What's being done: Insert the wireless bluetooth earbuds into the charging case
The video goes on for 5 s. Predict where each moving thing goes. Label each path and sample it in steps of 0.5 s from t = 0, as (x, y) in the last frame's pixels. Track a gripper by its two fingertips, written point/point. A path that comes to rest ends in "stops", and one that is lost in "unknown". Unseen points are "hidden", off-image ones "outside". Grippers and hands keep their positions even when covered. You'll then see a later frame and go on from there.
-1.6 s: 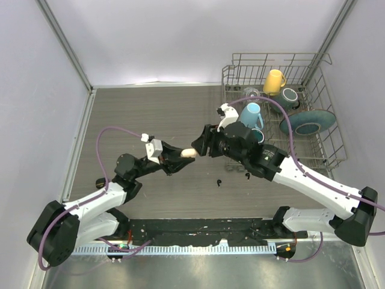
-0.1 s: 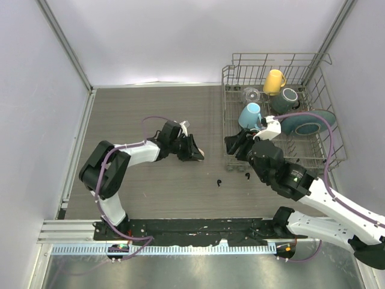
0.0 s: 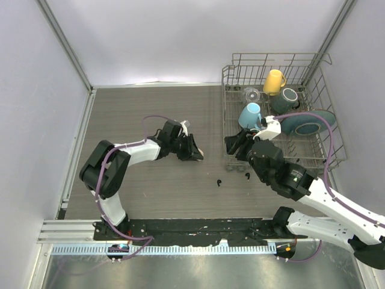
robot's left gripper: (199, 159)/(202, 158) (197, 165)/(200, 164) (195, 165)/(205, 162) (188, 163)/(203, 160) (182, 159)/(198, 156) (180, 160)/(196, 158) (179, 163)/(195, 160) stops
robot's right gripper: (226, 138)/(239, 140) (226, 139)/(239, 142) (234, 160)/(247, 162) (238, 171)/(251, 175) (245, 177)/(256, 183) (249, 177)/(257, 181) (249, 176)/(256, 179) (244, 175)/(252, 179) (246, 174)/(252, 178) stops

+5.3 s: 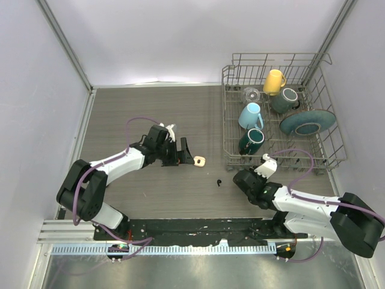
robot's left gripper: (178, 164)/(194, 162) (178, 165)/(193, 162) (178, 166)/(193, 163) (177, 163)/(192, 161) (166, 149)/(183, 148) (130, 149)/(149, 140) (105, 176)/(119, 159) (95, 189)/(105, 168) (98, 192)/(106, 172) (98, 191)/(105, 172) (100, 192)/(107, 175)
robot's right gripper: (247, 177)/(248, 178) (244, 179)/(245, 180) (238, 187)/(238, 187) (234, 190)/(240, 192) (235, 186)/(244, 189) (226, 169)/(235, 170) (213, 150)/(233, 147) (223, 140)/(244, 138) (222, 135)/(242, 132) (224, 134)/(244, 131) (226, 133)/(247, 130)

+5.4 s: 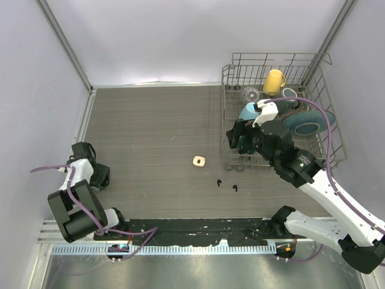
black earbud charging case: (103, 182) (120, 171) (152, 173) (164, 174) (164, 173) (164, 173) (164, 173) hidden hidden hidden (158, 170)
robot's left gripper: (103, 188)/(107, 177) (115, 179)/(120, 169) (149, 177)/(156, 169) (159, 177)/(169, 167) (148, 168)/(164, 155) (121, 162)/(135, 147) (125, 167)/(139, 153) (115, 171)/(130, 156) (111, 171)/(127, 156) stops
robot's right gripper: (228, 132)/(249, 130) (232, 132)/(252, 131) (232, 138)/(251, 139) (233, 141)/(250, 144) (227, 145)/(244, 146) (198, 164)/(216, 157) (177, 174)/(192, 167) (164, 181)/(176, 175) (153, 182)/(164, 177) (154, 182)/(166, 173) (155, 163)/(168, 155)

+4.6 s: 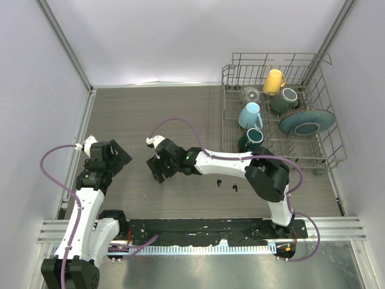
black earbud charging case: hidden (158, 170) (158, 170) (158, 170) (158, 171) (158, 171) (158, 171) (159, 172) (166, 157) (175, 138) (184, 131)
robot's left gripper: (110, 171)/(127, 156) (110, 171)/(126, 156) (110, 171)/(126, 156) (109, 171)/(125, 156) (109, 171)/(125, 156) (109, 172)/(125, 156) (109, 172)/(125, 157) (109, 172)/(125, 157) (110, 172)/(126, 157) (123, 157)/(138, 147) (153, 133)/(164, 135)
robot's right gripper: (157, 177)/(169, 167) (153, 161)/(167, 155) (147, 158)/(164, 158) (153, 162)/(168, 164) (154, 164)/(169, 167) (154, 165)/(169, 169) (153, 169)/(167, 171) (156, 169)/(166, 170) (157, 168)/(167, 170) (164, 138)/(175, 142) (179, 127)/(188, 134)

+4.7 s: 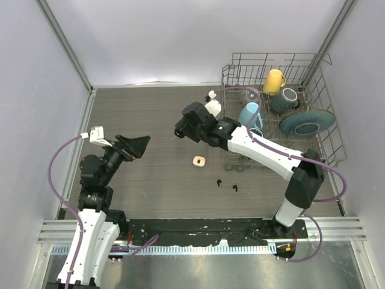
black earbud charging case: (180, 131) (187, 130) (190, 128) (190, 129) (190, 129) (190, 129) (190, 130) (190, 130) (191, 131) (196, 139) (197, 141)
robot's left gripper: (136, 139)/(149, 136) (174, 131)/(186, 139) (182, 131)/(196, 136) (187, 128)/(196, 130) (187, 126)/(195, 128) (187, 126)/(195, 128) (190, 127)/(194, 128) (191, 132)/(195, 135) (194, 130)/(196, 135) (199, 136)/(201, 140) (199, 140)/(200, 145)
robot's right gripper: (177, 126)/(187, 132) (185, 124)/(192, 132) (190, 122)/(196, 130) (186, 122)/(192, 132) (187, 124)/(192, 133) (187, 124)/(192, 133) (188, 124)/(192, 133) (199, 117)/(206, 128) (196, 132)/(202, 141) (194, 134)/(199, 144) (194, 137)/(197, 144)

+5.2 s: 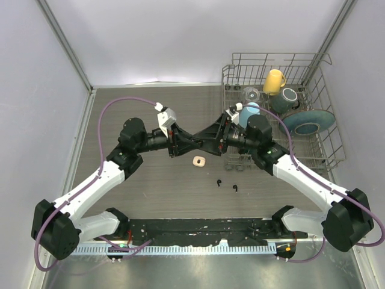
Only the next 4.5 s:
robot's left gripper: (198, 140)/(200, 145) (198, 141)/(199, 145) (198, 141)/(199, 146) (192, 134)/(198, 148) (184, 132)/(192, 144) (193, 134)/(197, 144) (196, 137)/(199, 145) (197, 138)/(200, 146) (200, 138)/(203, 145) (201, 137)/(203, 143)

